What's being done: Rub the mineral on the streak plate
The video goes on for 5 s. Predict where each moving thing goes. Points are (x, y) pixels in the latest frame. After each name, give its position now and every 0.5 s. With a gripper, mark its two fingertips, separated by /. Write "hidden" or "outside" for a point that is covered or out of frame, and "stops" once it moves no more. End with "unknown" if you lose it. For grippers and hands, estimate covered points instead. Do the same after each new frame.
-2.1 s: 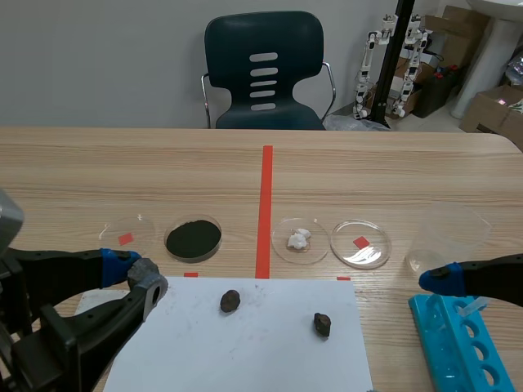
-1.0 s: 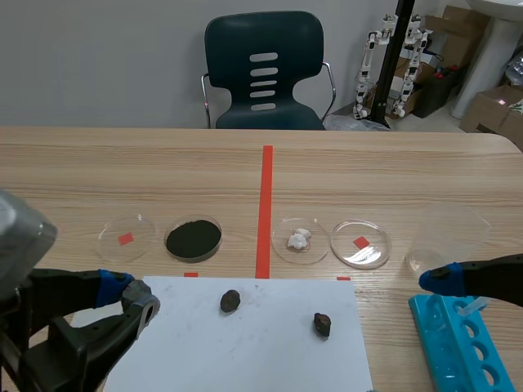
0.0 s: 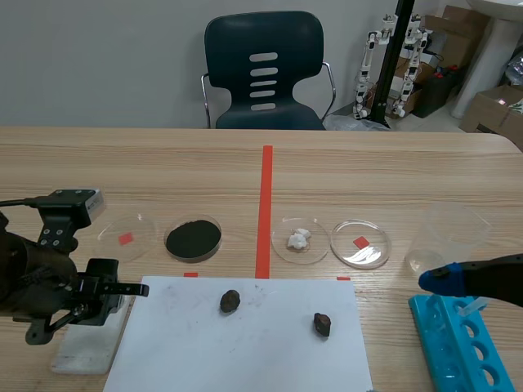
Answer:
robot's left gripper: (101, 299)/(114, 299) (101, 293)/(114, 292) (93, 303)/(106, 302) (101, 302)/(114, 301) (94, 304)/(107, 303) (100, 304)/(113, 304) (85, 300)/(99, 300) (100, 301)/(112, 301) (106, 299)/(119, 300) (89, 301)/(102, 301) (89, 299)/(102, 300)

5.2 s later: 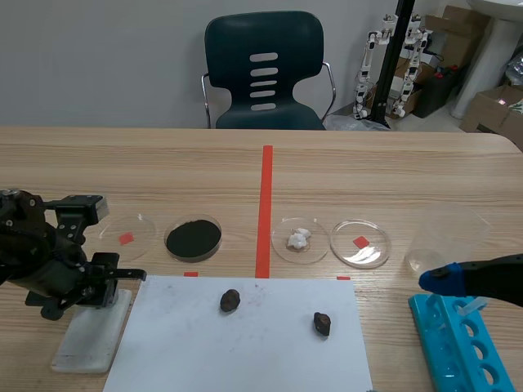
dark gray mineral: hidden hidden hidden hidden hidden hidden hidden hidden hidden (140, 302) (156, 308)
robot's left gripper: (98, 299)/(110, 299) (108, 295)/(120, 295) (110, 298)/(123, 298) (83, 299)/(96, 299) (109, 301)/(121, 301) (82, 296)/(95, 296) (9, 295)/(24, 297) (7, 296)/(23, 298) (64, 263)/(78, 267) (140, 314)/(154, 323) (153, 307)/(167, 316)

